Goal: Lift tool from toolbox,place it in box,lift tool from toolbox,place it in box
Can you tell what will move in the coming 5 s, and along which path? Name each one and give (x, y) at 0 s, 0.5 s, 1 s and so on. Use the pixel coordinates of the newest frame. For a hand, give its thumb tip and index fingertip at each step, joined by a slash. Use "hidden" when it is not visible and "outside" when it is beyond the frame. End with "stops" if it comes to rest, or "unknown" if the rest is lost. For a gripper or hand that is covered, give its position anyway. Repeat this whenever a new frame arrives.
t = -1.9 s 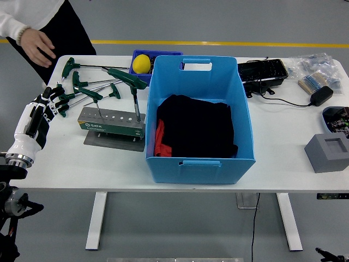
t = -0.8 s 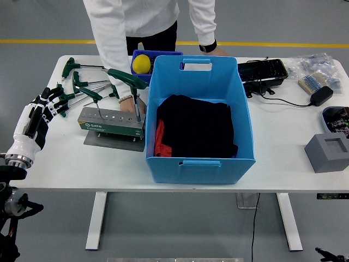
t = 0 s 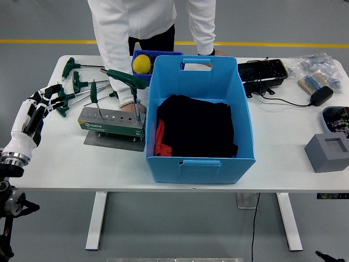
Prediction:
large green T-handle hex key: (131, 92) (131, 92) (131, 92) (131, 92) (131, 92) (131, 92) (133, 92) (133, 92) (133, 91) (135, 83) (135, 72)
left robot hand: (54, 89)/(61, 86) (107, 77)/(98, 34) (147, 105)/(157, 62) (146, 106)/(150, 71) (145, 105)/(143, 77) (145, 104)/(137, 78) (147, 104)/(137, 79) (148, 104)/(137, 79) (149, 101)/(137, 76) (151, 91)/(140, 65) (144, 76)/(141, 52)

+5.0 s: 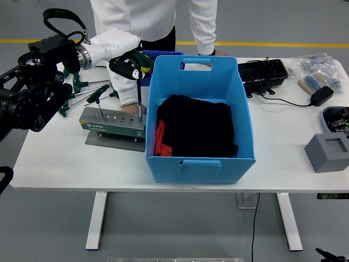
large green T-handle hex key: (135, 72) (141, 52) (159, 35) (197, 77) (217, 112) (210, 117) (187, 118) (175, 122) stops
left robot hand: (144, 76)/(141, 52) (152, 54)/(145, 28) (171, 35)/(163, 8) (211, 77)/(206, 51) (224, 115)/(227, 90) (227, 121)/(230, 98) (239, 113)/(243, 86) (211, 91)/(214, 64) (140, 78)/(135, 58) (123, 104)/(121, 81) (121, 124)/(125, 100)
human hand on the left: (147, 112)/(141, 122) (147, 112)/(141, 122) (148, 112)/(141, 122) (148, 112)/(141, 122) (148, 112)/(141, 122) (148, 112)/(141, 122) (147, 112)/(141, 121) (147, 112)/(141, 119) (128, 111)/(117, 113) (125, 111)/(94, 108) (126, 112)/(101, 113)
human hand on the right: (208, 65)/(227, 60) (208, 65)/(227, 60) (208, 65)/(227, 60) (200, 56)/(214, 58) (195, 60)/(208, 63) (196, 60)/(206, 67) (195, 60)/(205, 69) (194, 59)/(200, 70) (206, 55)/(202, 70) (215, 56)/(225, 55) (204, 65)/(221, 60)

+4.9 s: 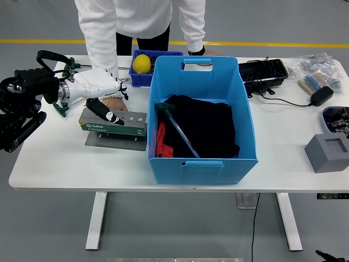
small green T-handle hex key: (98, 100) (98, 101) (98, 102) (98, 102) (96, 104) (98, 105) (100, 100) (104, 93) (119, 76) (159, 72) (194, 104)
left robot hand: (123, 123)/(128, 99) (113, 126)/(114, 104) (105, 128)/(102, 109) (102, 128)/(97, 110) (102, 129)/(91, 113) (107, 128)/(95, 110) (107, 119)/(97, 101) (110, 106)/(100, 90) (128, 83)/(114, 70) (169, 78)/(154, 63) (199, 114)/(190, 96)
human hand on the left: (125, 112)/(101, 113) (126, 112)/(101, 113) (127, 112)/(101, 114) (127, 112)/(101, 114) (125, 112)/(102, 114) (119, 112)/(111, 116) (121, 111)/(112, 115) (117, 110)/(108, 114) (98, 107)/(88, 109) outside outside
human hand on the right: (204, 65)/(221, 60) (203, 65)/(221, 60) (203, 65)/(221, 61) (203, 65)/(221, 61) (203, 65)/(221, 61) (203, 65)/(220, 61) (197, 60)/(203, 65) (191, 56)/(189, 69) (182, 53)/(181, 65) (127, 36)/(134, 43) (35, 25)/(42, 31)

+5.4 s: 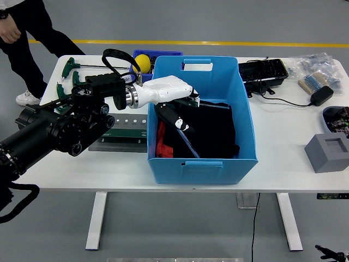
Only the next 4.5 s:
small green T-handle hex key: (200, 104) (199, 150) (198, 159) stops
left robot hand: (193, 131)/(197, 106) (186, 134)/(193, 106) (180, 109)/(184, 87) (123, 87)/(130, 82) (88, 87)/(101, 86) (82, 83)/(96, 82) (80, 83)/(94, 82) (80, 82)/(94, 82) (83, 84)/(98, 84) (84, 88)/(98, 88)
right robot hand: (321, 258)/(315, 246) (321, 261)/(316, 250) (322, 260)/(316, 249) (322, 256)/(317, 245) (322, 252)/(318, 241) (322, 250)/(317, 239) (320, 252)/(315, 240) (318, 255)/(314, 244) outside outside

